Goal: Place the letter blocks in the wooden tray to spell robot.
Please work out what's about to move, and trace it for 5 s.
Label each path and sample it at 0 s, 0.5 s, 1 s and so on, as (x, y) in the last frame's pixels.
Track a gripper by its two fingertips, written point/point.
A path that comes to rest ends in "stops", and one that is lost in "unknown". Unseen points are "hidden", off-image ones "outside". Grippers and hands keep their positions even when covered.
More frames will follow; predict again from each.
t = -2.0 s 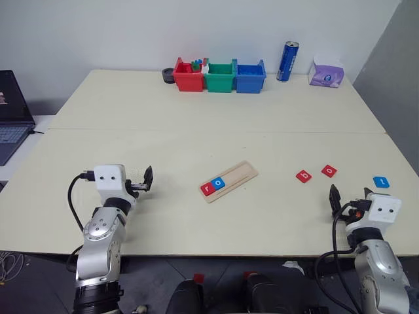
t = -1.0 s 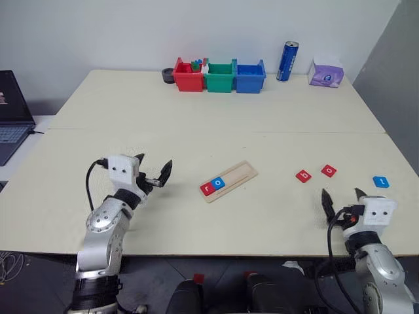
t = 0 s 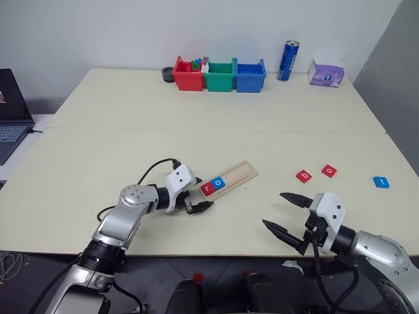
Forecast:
wooden tray: (228, 182) (230, 182) (231, 184) (240, 203) (248, 207) (251, 207) (251, 207) stops
red letter r block: (208, 189) (208, 187) (209, 188) (215, 203) (223, 204) (226, 203) (225, 204) stops
blue letter o block: (218, 183) (219, 182) (221, 184) (229, 201) (237, 204) (240, 203) (240, 204) stops
red letter b block: (304, 176) (304, 177) (304, 177) (306, 177) (306, 177) (306, 177) (306, 177) (305, 177) (304, 177) (312, 193) (315, 207)
left gripper: (214, 202)/(202, 181) (218, 198)/(206, 177) (217, 200)/(208, 180) (219, 218)/(217, 194) (226, 219)/(226, 194) (229, 218)/(229, 193) (224, 220)/(224, 192) (214, 223)/(212, 194) (203, 226)/(200, 196) (205, 223)/(201, 193) (210, 222)/(206, 192)
right gripper: (262, 219)/(279, 194) (260, 221)/(278, 195) (259, 219)/(276, 193) (274, 241)/(288, 212) (279, 239)/(295, 211) (280, 237)/(295, 209) (282, 226)/(297, 202) (290, 203)/(304, 187) (298, 179)/(310, 173) (305, 196)/(318, 190) (308, 205)/(327, 197)

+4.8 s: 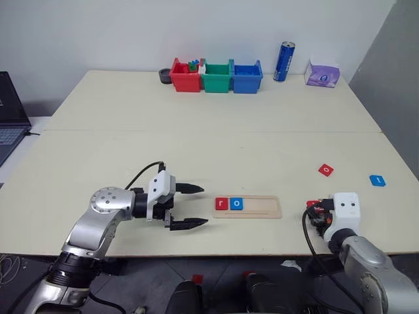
red letter b block: (314, 206) (316, 208) (317, 208) (313, 207) (270, 205) (263, 204) (256, 203) (254, 203) stops
left gripper: (209, 220)/(205, 190) (212, 225)/(208, 194) (213, 227)/(210, 196) (212, 230)/(209, 198) (206, 226)/(202, 195) (206, 225)/(201, 194) stops
right gripper: (308, 210)/(321, 203) (308, 197)/(336, 189) (310, 207)/(324, 195) (312, 214)/(315, 201) (271, 213)/(272, 199) (264, 212)/(264, 197) (257, 210)/(257, 196) (255, 206)/(256, 195) (253, 200)/(256, 193) (252, 194)/(257, 191) (252, 195)/(257, 192)

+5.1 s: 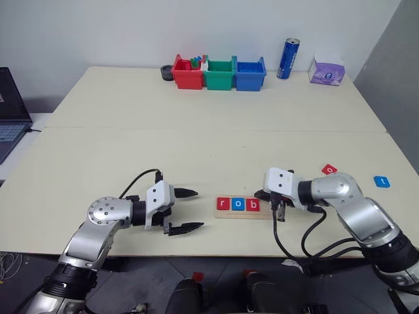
blue letter o block: (238, 203) (238, 203) (235, 203) (233, 203) stops
red letter b block: (253, 205) (252, 205) (249, 204) (246, 204) stops
red letter o block: (329, 170) (329, 170) hidden hidden (328, 169) (329, 170) (327, 170) (321, 176) (310, 203) (303, 207) (304, 208)
right gripper: (253, 195)/(258, 192) (261, 205)/(264, 202) (272, 194)/(278, 185) (283, 182)/(291, 168) (306, 178)/(322, 169) (319, 176)/(338, 167) (317, 175)/(334, 167) (314, 180)/(327, 173) (304, 205)/(317, 199) (290, 202)/(309, 194) (289, 203)/(307, 186)

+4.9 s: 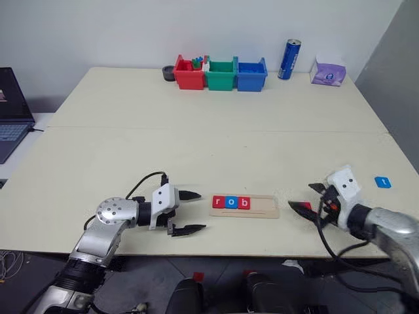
red letter o block: (304, 208) (304, 208) (290, 208) (269, 206) (263, 205) (258, 203) (258, 204) (257, 203) (255, 203) stops
right gripper: (288, 201)/(308, 184) (294, 210)/(303, 194) (283, 215)/(285, 200) (260, 212)/(262, 198) (254, 212)/(256, 194) (249, 212)/(251, 190) (260, 201)/(263, 188) (266, 202)/(269, 199) (261, 204)/(264, 201) (270, 192)/(272, 185) (341, 177)/(356, 173)

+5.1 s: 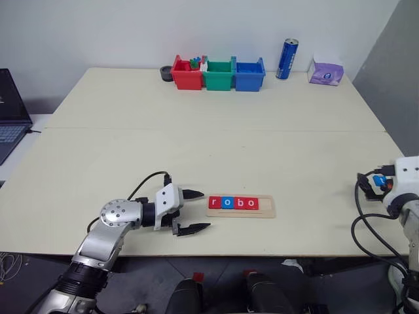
blue letter t block: (380, 181) (378, 179) (347, 187) (316, 194) (302, 198) (304, 199) (304, 199) (288, 198) (271, 200) (266, 202) (266, 202)
left gripper: (211, 224)/(205, 195) (212, 224)/(206, 195) (211, 225)/(205, 195) (210, 225)/(204, 196) (209, 226)/(204, 196) (209, 225)/(204, 196) (211, 223)/(205, 194) (207, 221)/(202, 192) (202, 221)/(196, 192) stops
right gripper: (358, 174)/(376, 171) (360, 173)/(382, 171) (333, 183)/(352, 179) (306, 194)/(321, 187) (289, 180)/(309, 175) (302, 200)/(319, 184) (300, 205)/(308, 191) (286, 206)/(290, 192) (271, 208)/(274, 194) (266, 209)/(268, 195) (267, 209)/(268, 196)

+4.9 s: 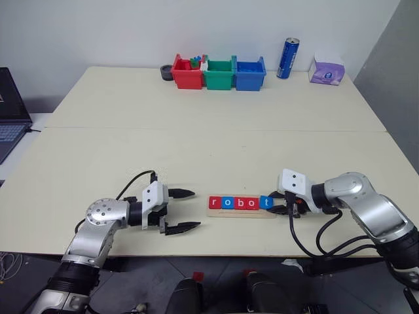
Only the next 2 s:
right gripper: (266, 209)/(268, 196) (267, 210)/(268, 196) (268, 208)/(271, 190) (269, 206)/(274, 184) (270, 204)/(274, 177)

